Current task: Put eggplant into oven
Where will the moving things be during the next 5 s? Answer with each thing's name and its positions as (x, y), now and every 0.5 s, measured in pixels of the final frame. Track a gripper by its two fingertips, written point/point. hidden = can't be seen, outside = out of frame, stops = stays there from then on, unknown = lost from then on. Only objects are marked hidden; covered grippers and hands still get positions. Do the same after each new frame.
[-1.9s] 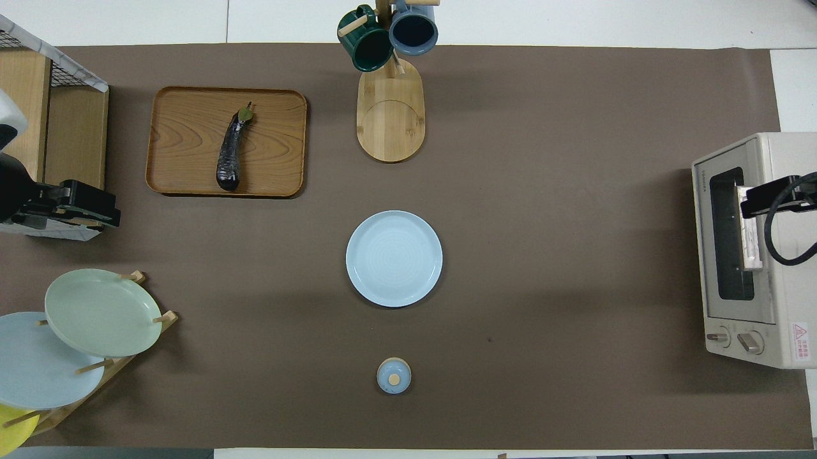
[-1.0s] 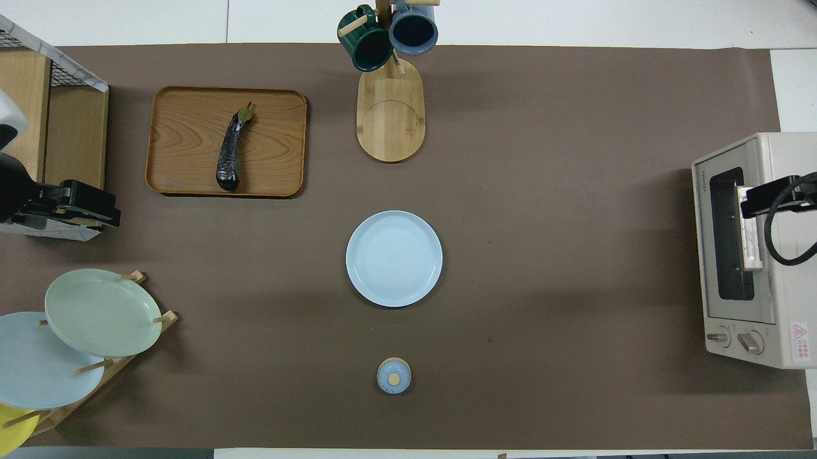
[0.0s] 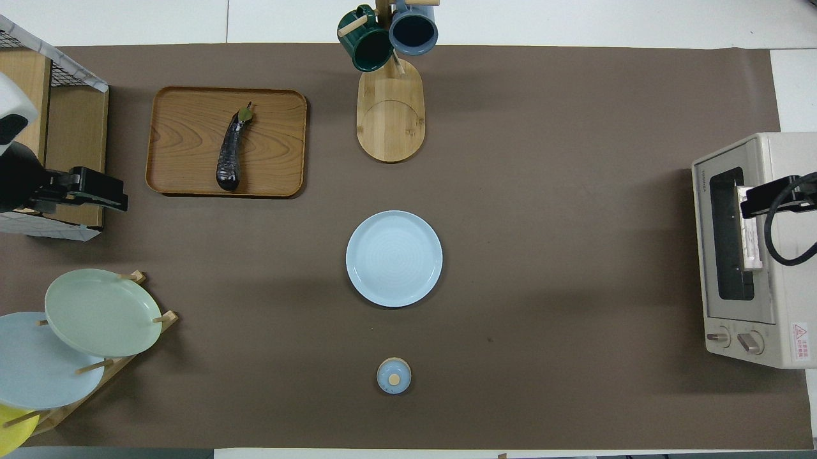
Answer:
purple eggplant: (232, 148) (232, 148) (232, 148) (232, 148) (232, 148) (232, 148) (233, 148) (236, 147) (239, 149) (272, 185) (339, 231)
toaster oven door: (733, 233) (733, 233) (733, 233) (733, 233) (733, 233) (733, 233) (725, 233) (693, 234) (667, 237) stops
robot's left gripper: (119, 200)/(51, 203) (156, 181)/(96, 183) (198, 163)/(147, 164) (237, 156)/(192, 155) (246, 158)/(203, 156) (248, 164)/(206, 162) (247, 164)/(208, 162) (244, 163)/(227, 162) (232, 161)/(214, 159) (248, 195)/(227, 193) (357, 250)/(336, 250)
robot's right gripper: outside/(749, 210) outside/(749, 210) outside/(749, 210) (783, 201)/(741, 203) (750, 216)/(750, 217) (752, 231)/(752, 231) (742, 232)/(741, 232) (672, 233)/(671, 233) (617, 231)/(616, 231) (591, 216)/(591, 216) (559, 211)/(536, 208)

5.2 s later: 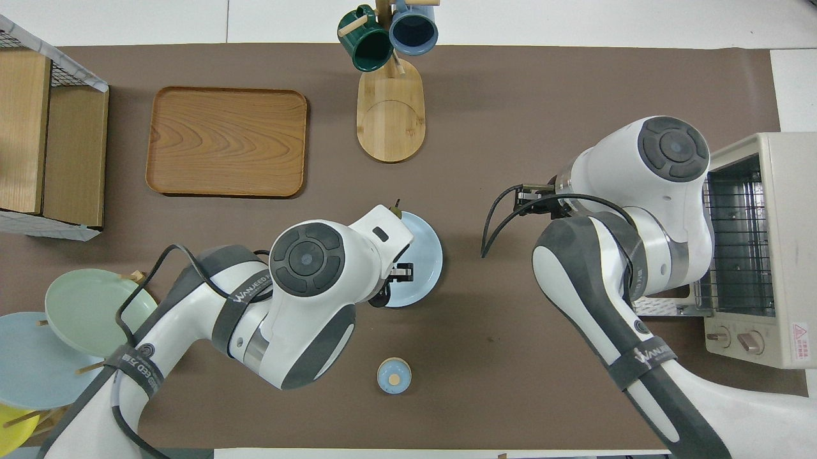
purple eggplant: (386, 258) (395, 258) (402, 258) (403, 258) (403, 258) (403, 258) (403, 258) (403, 258) (404, 257) (410, 253) (451, 232)
light blue plate: (394, 258) (394, 258) (394, 258) (394, 258) (394, 258) (394, 258) (394, 258) (394, 258) (395, 257) (400, 256) (440, 235)
robot's left gripper: (388, 272)/(368, 272) (403, 274)/(384, 275) (403, 269)/(358, 268) (310, 218)/(258, 217) (204, 190)/(151, 189) (154, 195)/(93, 195) (109, 209)/(40, 208) (101, 213)/(29, 211) (104, 196)/(34, 195) stops
robot's right gripper: (551, 214)/(523, 210) (547, 212)/(519, 208) (548, 209)/(518, 205) (495, 224)/(460, 225) (396, 233)/(360, 233) (342, 253)/(316, 257) (349, 245)/(323, 249) (354, 250)/(331, 254) (360, 256)/(340, 259) (355, 259)/(354, 259) (388, 242)/(387, 242)

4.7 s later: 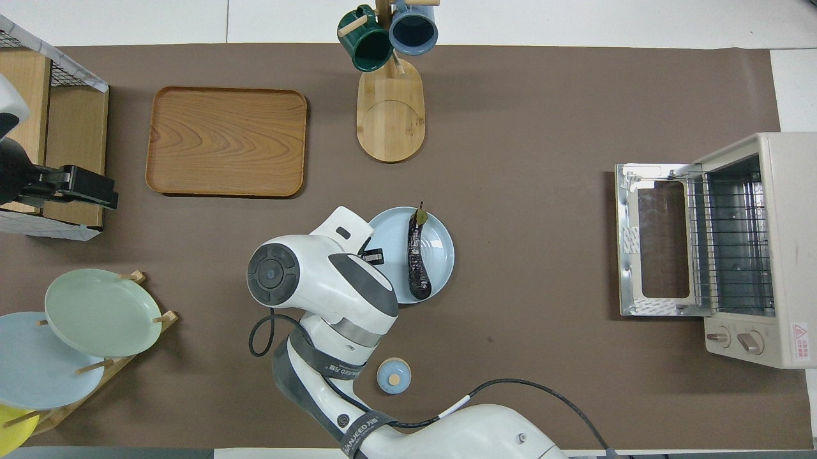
purple eggplant: (417, 252) (482, 219) (596, 210) hidden hidden hidden hidden hidden (742, 227) stops
light blue plate: (406, 255) (470, 221) (586, 214) (716, 229) (724, 227) (726, 229) (728, 229) stops
robot's right gripper: (363, 258)/(362, 259) (420, 224)/(419, 225) (535, 216)/(534, 217) (626, 235)/(624, 235) (677, 234)/(676, 234) (689, 241)/(686, 242) (699, 242)/(679, 247) (622, 231)/(621, 231) (601, 239)/(600, 239) (601, 243)/(600, 243) (612, 246)/(611, 246)

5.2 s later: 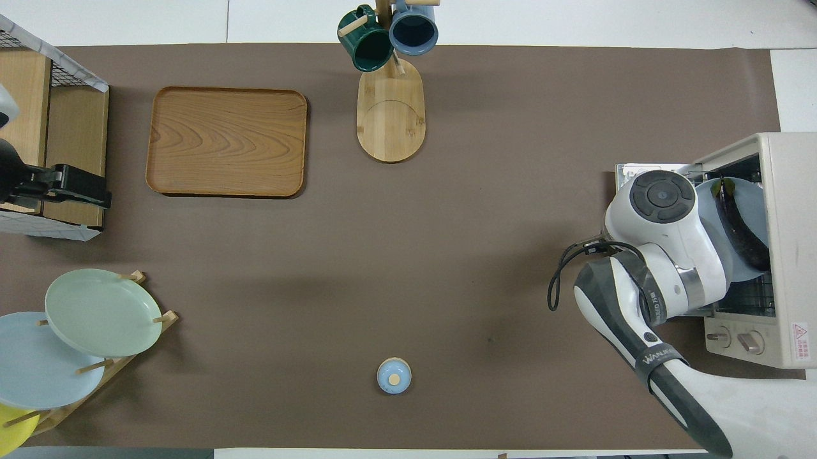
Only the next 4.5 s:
light blue plate: (733, 229) (733, 229) hidden (772, 229) stops
toaster oven door: (661, 240) (674, 238) (702, 233) (733, 233) stops
robot's right gripper: (612, 246)/(611, 246) (619, 243)/(619, 243) (691, 227)/(691, 227) (747, 225)/(747, 226) (769, 219)/(754, 225) (797, 204)/(736, 221) (788, 214)/(724, 228) (797, 204)/(729, 214) (799, 204)/(732, 209) (804, 202)/(735, 206)

